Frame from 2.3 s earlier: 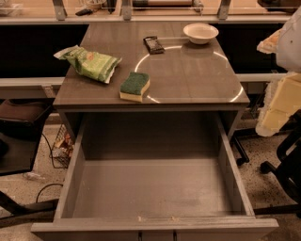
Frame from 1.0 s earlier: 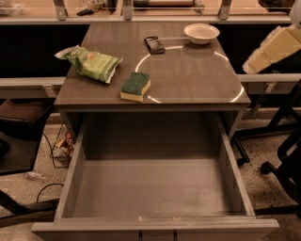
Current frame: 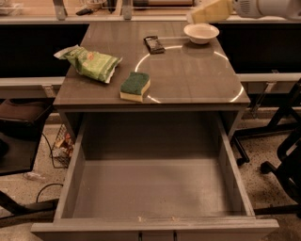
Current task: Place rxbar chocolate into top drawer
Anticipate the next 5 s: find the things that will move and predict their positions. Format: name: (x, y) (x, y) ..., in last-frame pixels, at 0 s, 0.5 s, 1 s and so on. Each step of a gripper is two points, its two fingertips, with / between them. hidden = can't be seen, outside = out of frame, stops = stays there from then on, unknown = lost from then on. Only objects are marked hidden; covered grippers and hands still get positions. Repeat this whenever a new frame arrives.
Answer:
robot gripper: (189, 18)/(200, 7) (182, 10)/(193, 3) (171, 13)/(182, 5) (151, 20)/(162, 12) (140, 27)/(150, 18) (135, 32)/(146, 24) (137, 36)/(147, 27) (138, 38)/(148, 29) (139, 40)/(149, 32) (141, 44)/(151, 37) (139, 48)/(149, 40)

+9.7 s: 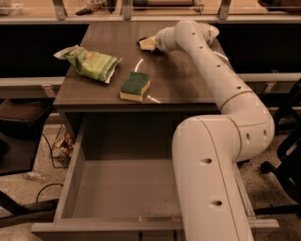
black rxbar chocolate bar: (149, 45) (149, 45) (151, 41) (157, 32) (168, 16) (179, 6) (190, 5) (187, 13) (190, 18) (196, 21) hidden
robot gripper: (140, 45)/(147, 40) (140, 45)/(147, 40) (143, 41)/(150, 36) (149, 33)/(158, 27) (159, 19)/(171, 12) (168, 9)/(184, 2) (178, 9)/(197, 2) (176, 19)/(194, 10) (180, 24)/(197, 14) (188, 29)/(203, 16) (208, 16)/(221, 8)

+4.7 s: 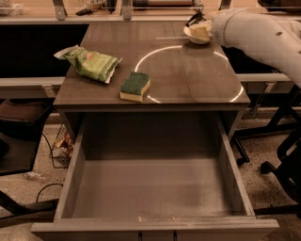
black rxbar chocolate bar: (198, 22) hidden hidden hidden hidden hidden (252, 61) (249, 95) (240, 124) (227, 133) (216, 135)
robot gripper: (190, 30)/(205, 16) (217, 8)/(229, 4) outside (237, 0)/(249, 0) (238, 18)/(250, 12) (239, 44)/(251, 31) (240, 71)/(252, 50) (237, 105)/(246, 84) (228, 135)/(234, 112) (217, 144)/(222, 123) (208, 145)/(212, 124)

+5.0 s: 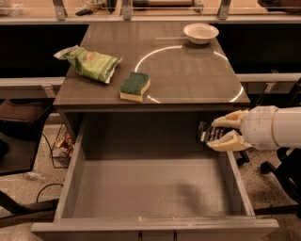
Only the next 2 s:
black rxbar chocolate bar: (216, 135) (190, 146) (165, 158) (146, 167) (142, 169)
robot gripper: (208, 145)/(212, 124) (184, 156)/(187, 136) (159, 167)/(161, 149) (141, 175)/(143, 158) (137, 177)/(138, 160)

